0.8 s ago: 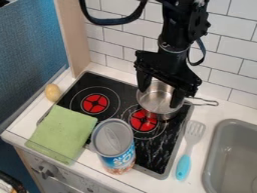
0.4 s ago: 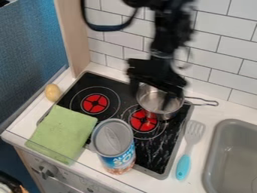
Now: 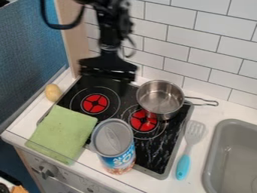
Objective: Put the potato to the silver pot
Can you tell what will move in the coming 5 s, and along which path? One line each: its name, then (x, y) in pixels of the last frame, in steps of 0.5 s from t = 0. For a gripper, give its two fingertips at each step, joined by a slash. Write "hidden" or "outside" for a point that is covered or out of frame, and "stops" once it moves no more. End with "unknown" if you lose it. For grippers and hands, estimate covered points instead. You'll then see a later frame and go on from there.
yellow potato: (53, 92) (53, 92) (53, 92) (53, 92) (55, 90) (57, 89) (53, 89) (69, 77) (103, 73) (140, 80) (163, 90)
black robot gripper: (85, 90)/(122, 94) (53, 94)/(84, 91) (35, 96)/(62, 89) (39, 97)/(64, 87) (46, 99)/(68, 90) (51, 101)/(71, 93) (47, 102)/(66, 96) (61, 89)/(82, 82) (92, 83)/(115, 82) (129, 88)/(152, 90) (152, 98)/(173, 101)

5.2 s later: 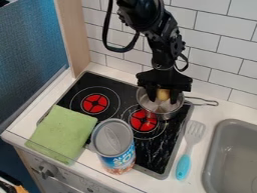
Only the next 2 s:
black robot gripper: (153, 101)/(173, 104) (150, 101)/(173, 105) (148, 102)/(174, 105) (141, 93)/(169, 96) (136, 83)/(165, 87)

